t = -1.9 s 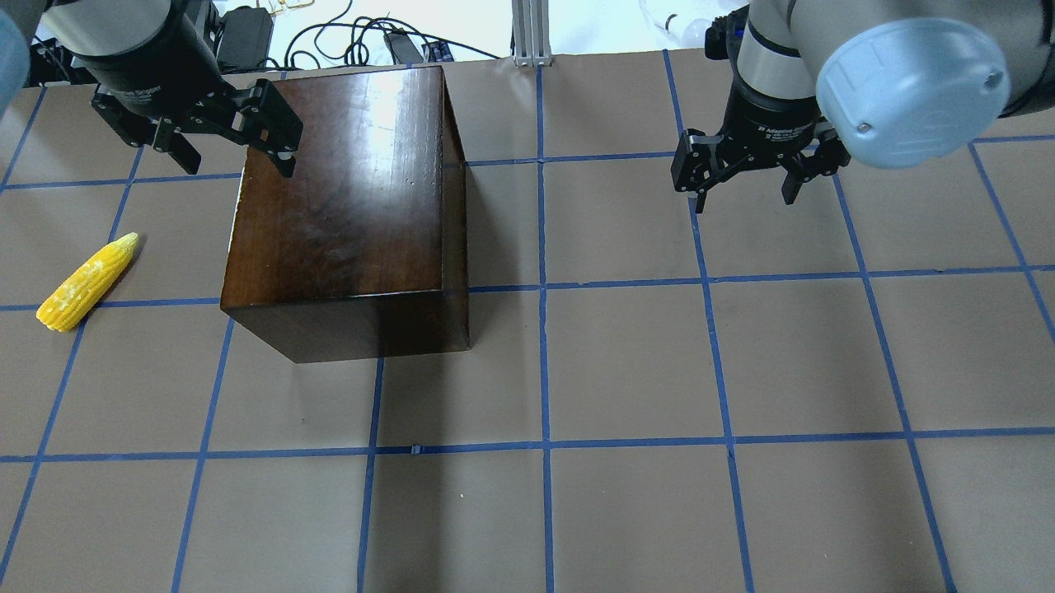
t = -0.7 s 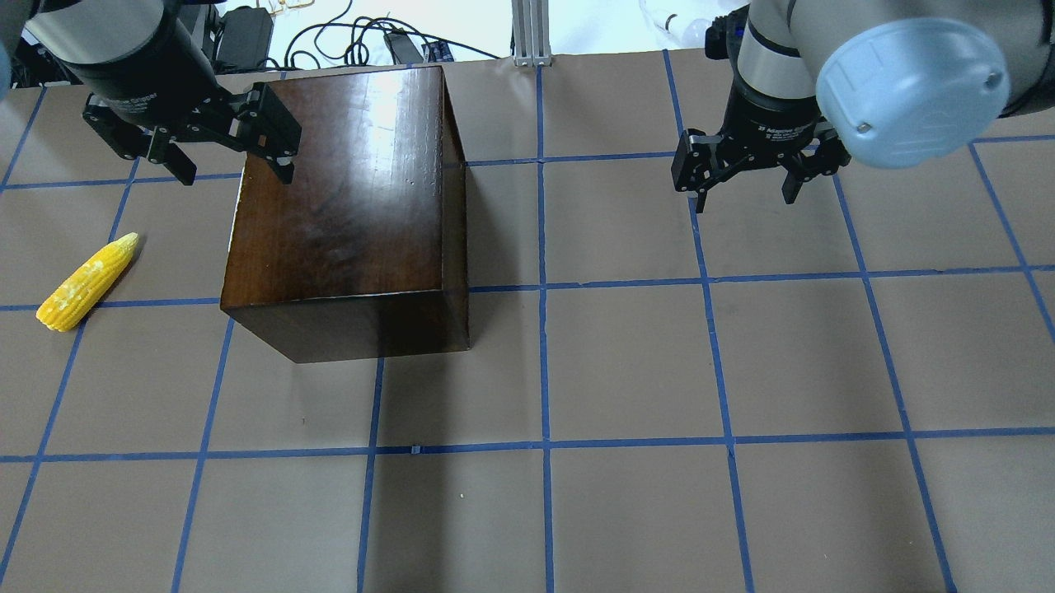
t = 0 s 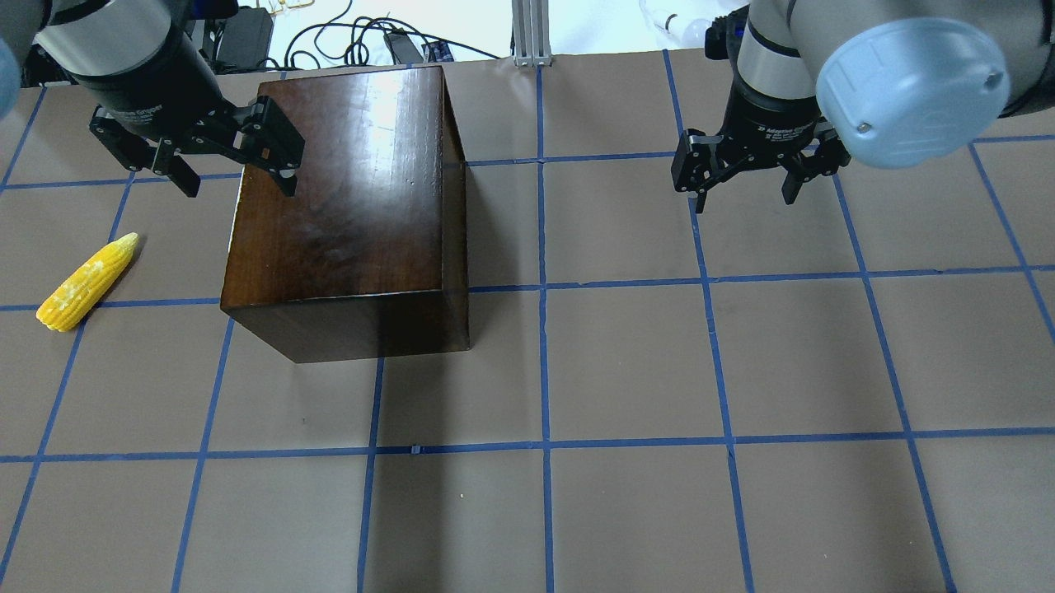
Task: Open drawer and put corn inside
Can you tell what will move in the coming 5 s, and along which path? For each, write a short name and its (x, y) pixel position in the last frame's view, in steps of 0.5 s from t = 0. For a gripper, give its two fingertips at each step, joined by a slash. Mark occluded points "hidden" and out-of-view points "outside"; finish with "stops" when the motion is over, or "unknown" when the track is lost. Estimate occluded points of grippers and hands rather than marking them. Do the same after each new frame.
robot's left gripper: (200, 191)/(289, 189) (195, 181)/(281, 177) (155, 177)/(232, 169) (110, 186)/(173, 177) (132, 185)/(186, 180) (165, 195)/(217, 181) (178, 203)/(227, 189) (188, 207)/(236, 193) (197, 212)/(243, 197) (203, 219)/(248, 204) (207, 223)/(251, 208)

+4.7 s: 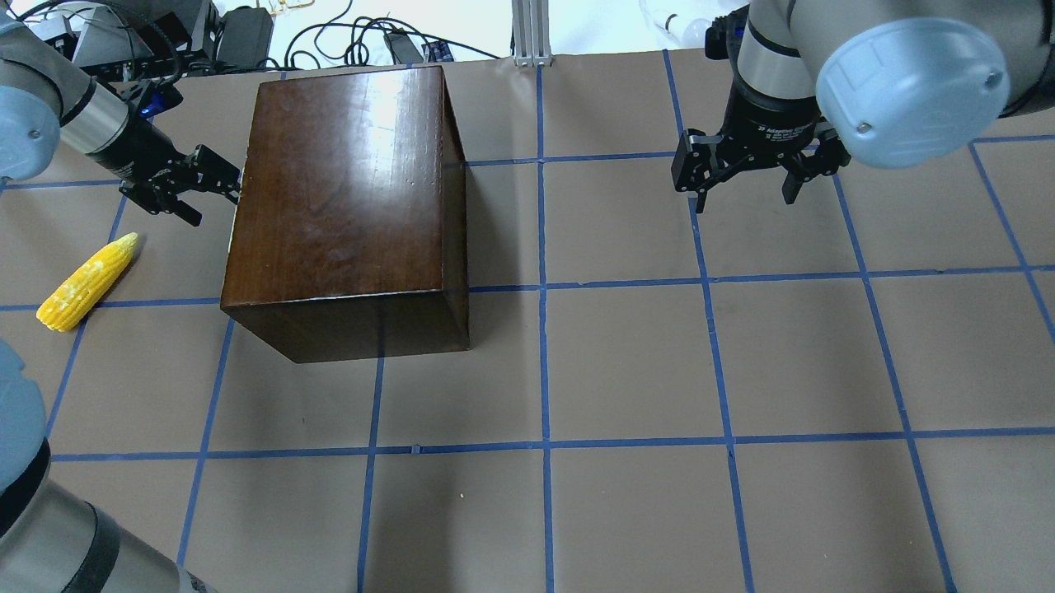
wooden drawer with pale interior: hidden hidden hidden (236, 204) (231, 207) (225, 211) (216, 217) (210, 220) (204, 222) (198, 225) (192, 228)
robot's left gripper: (204, 221)/(249, 206) (207, 225)/(252, 210) (206, 228)/(251, 213) (200, 229)/(246, 214) (194, 229)/(240, 214) (178, 231)/(224, 215) (167, 237)/(212, 219) (157, 239)/(203, 221) (145, 243)/(191, 225) (137, 243)/(183, 227) (122, 247)/(169, 233)

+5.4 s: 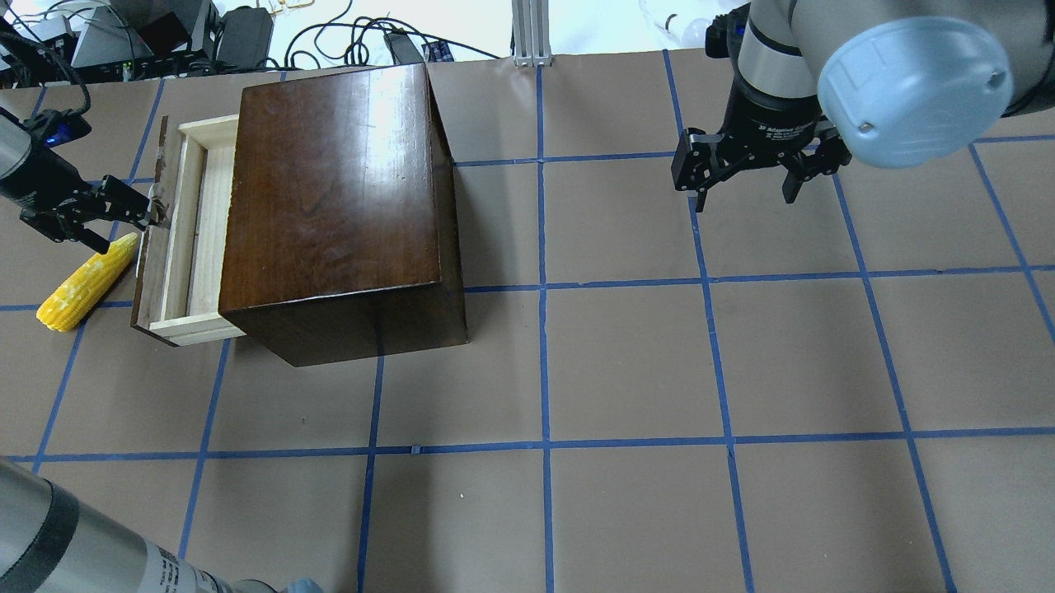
yellow corn cob: (87, 282) (87, 282) (87, 282) (87, 282) (87, 282) (87, 282) (86, 282) (86, 282) (80, 279) (53, 244) (59, 196)
robot's left gripper: (110, 249)/(157, 235) (99, 244)/(149, 230) (60, 234)/(114, 226) (27, 242)/(77, 249) (30, 270)/(74, 282) (55, 286)/(98, 299) (67, 292)/(103, 303) (80, 297)/(95, 302) (76, 294)/(90, 298) (48, 258)/(62, 263) (43, 223)/(59, 227)

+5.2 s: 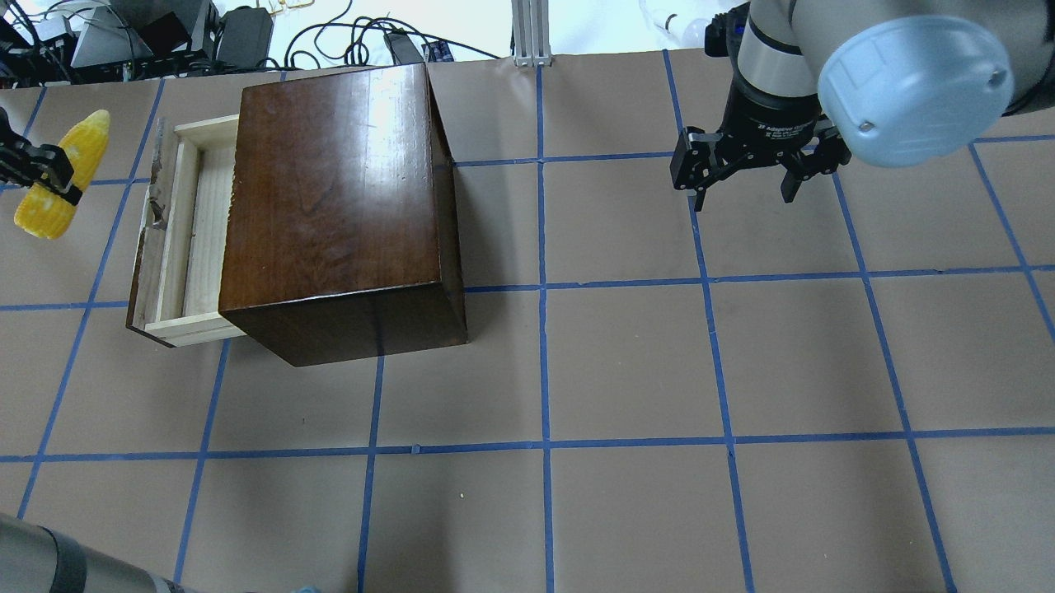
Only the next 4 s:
yellow corn cob: (63, 175) (127, 152) (167, 171) (183, 190) (190, 209) (195, 229) stops
robot's left gripper: (60, 201)/(77, 203) (124, 176)/(143, 173) (168, 195)/(186, 190) (186, 219)/(206, 213) (154, 219)/(214, 201) (134, 189)/(202, 171) (176, 166)/(253, 147) (223, 180)/(310, 172) (218, 178)/(305, 172)

